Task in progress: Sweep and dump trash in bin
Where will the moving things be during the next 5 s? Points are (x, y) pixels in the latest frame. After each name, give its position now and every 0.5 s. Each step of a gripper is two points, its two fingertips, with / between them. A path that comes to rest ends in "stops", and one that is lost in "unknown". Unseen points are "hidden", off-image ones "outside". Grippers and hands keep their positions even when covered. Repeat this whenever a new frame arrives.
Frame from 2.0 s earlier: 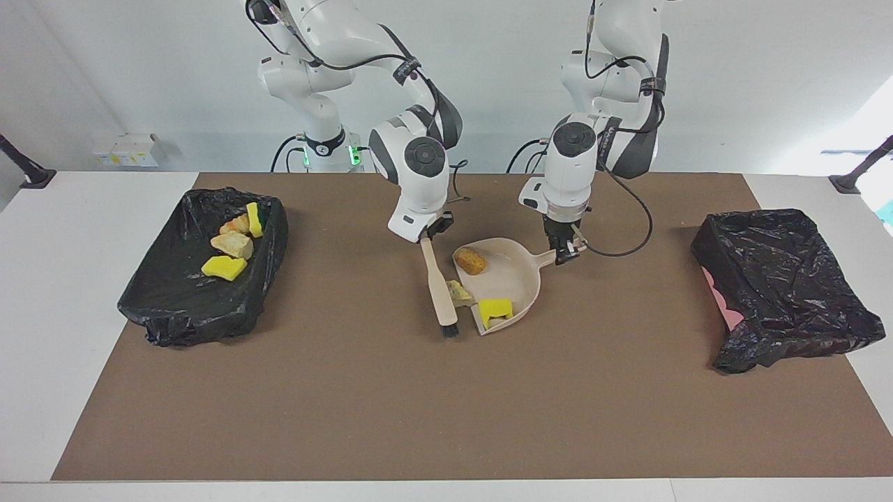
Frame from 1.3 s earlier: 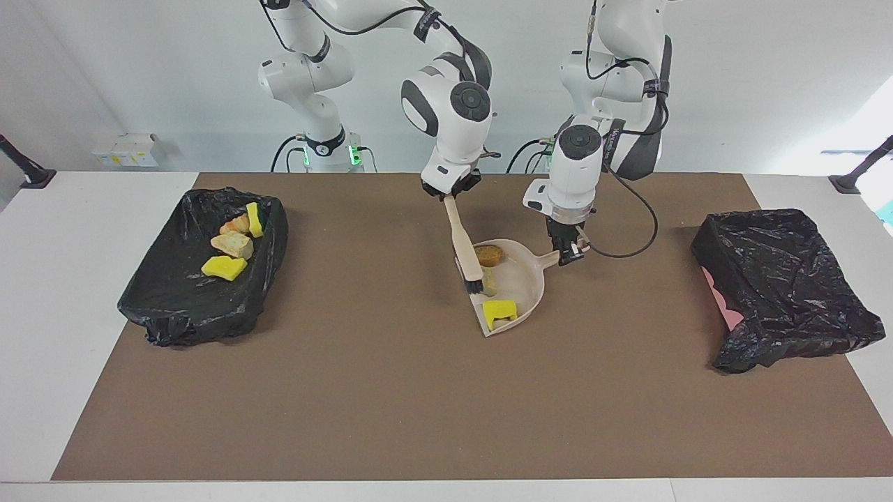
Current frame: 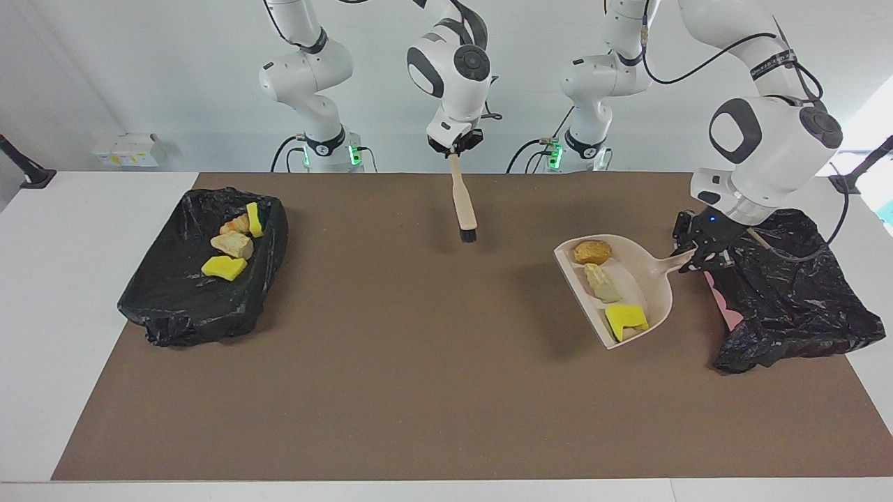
beige dustpan: (619, 287) (674, 271) (739, 257) (785, 249) (810, 247) (830, 248) (849, 245) (854, 239) (844, 234) (803, 237) (753, 254)
brown bread roll: (592, 252) (646, 236) (709, 224) (752, 220) (773, 223) (768, 237) (762, 245) (763, 245) (763, 245) (763, 245) hidden
pale yellowish scrap: (600, 282) (655, 265) (718, 252) (759, 247) (776, 248) (773, 261) (769, 269) (769, 269) (769, 269) (769, 269) hidden
notched yellow sponge piece: (625, 319) (681, 303) (748, 287) (793, 278) (809, 278) (829, 280) (857, 277) (834, 283) (802, 291) stops
robot's left gripper: (676, 259)/(684, 270) (730, 247)/(739, 259) (802, 233)/(811, 243) (854, 219)/(865, 230) outside outside outside outside outside (864, 168)/(878, 177) (787, 186)/(803, 192)
robot's right gripper: (447, 156)/(457, 155) (462, 165)/(471, 165) (461, 169)/(470, 168) (459, 168)/(478, 168) (442, 163)/(477, 163) (391, 151)/(430, 148) (345, 148)/(387, 145) (326, 146)/(370, 146) (316, 146)/(360, 148) (311, 147)/(355, 149) (307, 147)/(352, 150)

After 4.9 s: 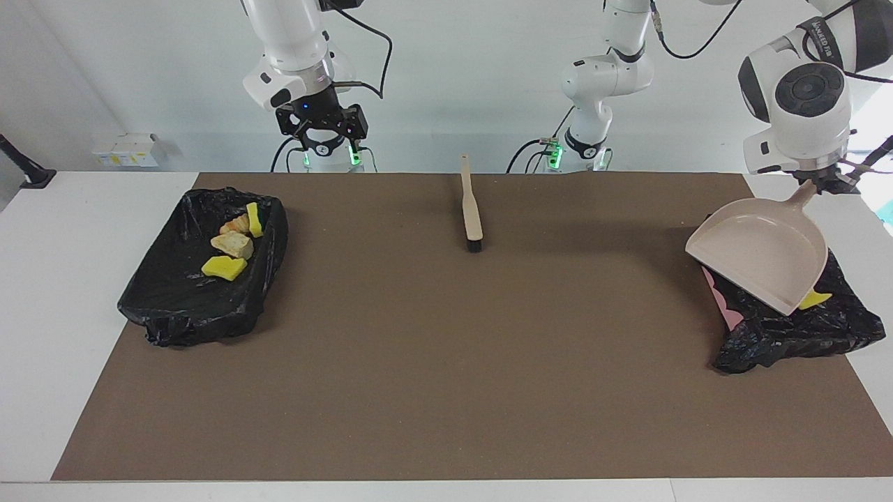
beige dustpan: (762, 251) (730, 263) (680, 276) (603, 298) (532, 324) (510, 332) (502, 332) stops
robot's left gripper: (808, 181)/(824, 188) (743, 194)/(759, 198) (680, 207)/(696, 210) (604, 231)/(619, 233) (526, 262)/(539, 263) (502, 273)/(515, 274) (495, 276)/(516, 276) (529, 289)/(568, 285) (592, 294)/(632, 289) (653, 274)/(695, 273) (669, 249)/(713, 250)
robot's right gripper: (309, 147)/(354, 150) (304, 148)/(348, 152) (301, 149)/(345, 152) (295, 149)/(340, 153) (288, 149)/(333, 153) (265, 151)/(312, 154) (258, 154)/(305, 158) (248, 154)/(295, 159) stops

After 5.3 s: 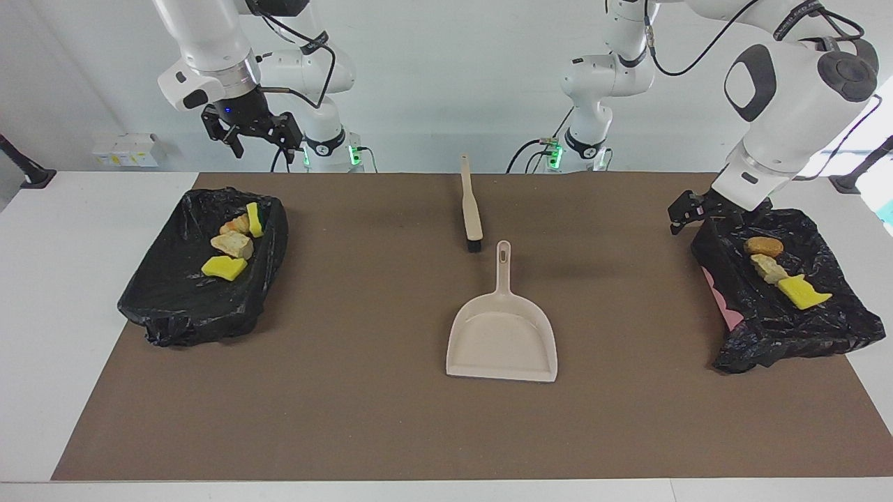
robot's left gripper: (677, 230)/(722, 231) (678, 219)/(724, 221) (682, 213)/(729, 215) (682, 213)/(729, 215) (682, 213)/(729, 215) (682, 206)/(729, 208) stops
robot's right gripper: (242, 154)/(289, 160) (242, 155)/(289, 160) (222, 157)/(268, 165) (196, 187)/(235, 199) (191, 234)/(223, 249) (209, 248)/(235, 264) (223, 252)/(234, 259) (218, 250)/(232, 258) (182, 197)/(219, 211) (206, 167)/(255, 178) (199, 167)/(250, 176)

